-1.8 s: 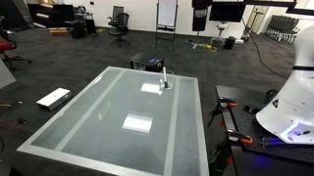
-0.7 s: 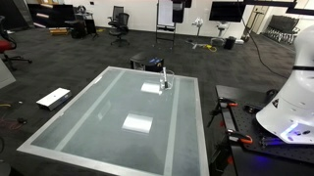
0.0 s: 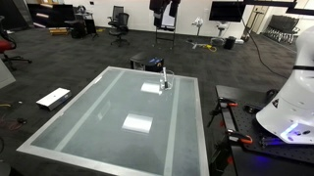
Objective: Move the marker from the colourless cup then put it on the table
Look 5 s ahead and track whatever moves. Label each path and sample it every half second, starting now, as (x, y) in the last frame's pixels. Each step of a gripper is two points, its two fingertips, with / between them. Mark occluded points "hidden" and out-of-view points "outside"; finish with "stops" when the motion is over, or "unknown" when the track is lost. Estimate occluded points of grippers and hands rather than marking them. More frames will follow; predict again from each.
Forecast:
gripper: (170, 16)/(157, 25) (170, 24)/(153, 32) (173, 32)/(154, 38) (174, 38)/(156, 42) (177, 41)/(159, 45) (177, 41)/(159, 45) (178, 48)/(160, 49) (175, 54)/(159, 53) (176, 58)/(160, 57) (178, 62)/(162, 62) (175, 63)/(160, 64)

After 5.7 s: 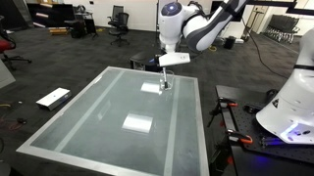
white marker with black cap: (165, 78) (165, 78) (166, 78) (168, 78) (166, 77) (165, 71) (166, 60) (162, 57) (156, 66) (152, 79) (152, 92)
gripper: (174, 64)/(160, 66) (173, 66)/(162, 68) (172, 67)/(164, 69) (168, 68)/(165, 68) (166, 67)/(163, 67) (165, 61)/(162, 61) (169, 48)/(166, 49) (163, 44)/(160, 44) (154, 53)/(151, 53) (144, 65)/(141, 67) (143, 80)/(141, 82)

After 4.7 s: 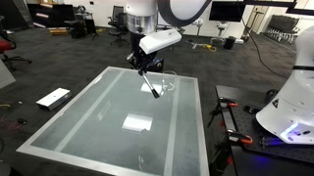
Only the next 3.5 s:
white marker with black cap: (150, 85) (153, 96) (155, 104) (154, 110) (154, 117) (153, 119) (152, 120) (151, 121)
gripper: (144, 72)/(140, 74) (144, 86)/(141, 88) (144, 95)/(142, 97) (144, 105)/(142, 108) (145, 106)/(139, 116) (143, 98)/(132, 113) (147, 91)/(135, 105) (151, 90)/(138, 104)

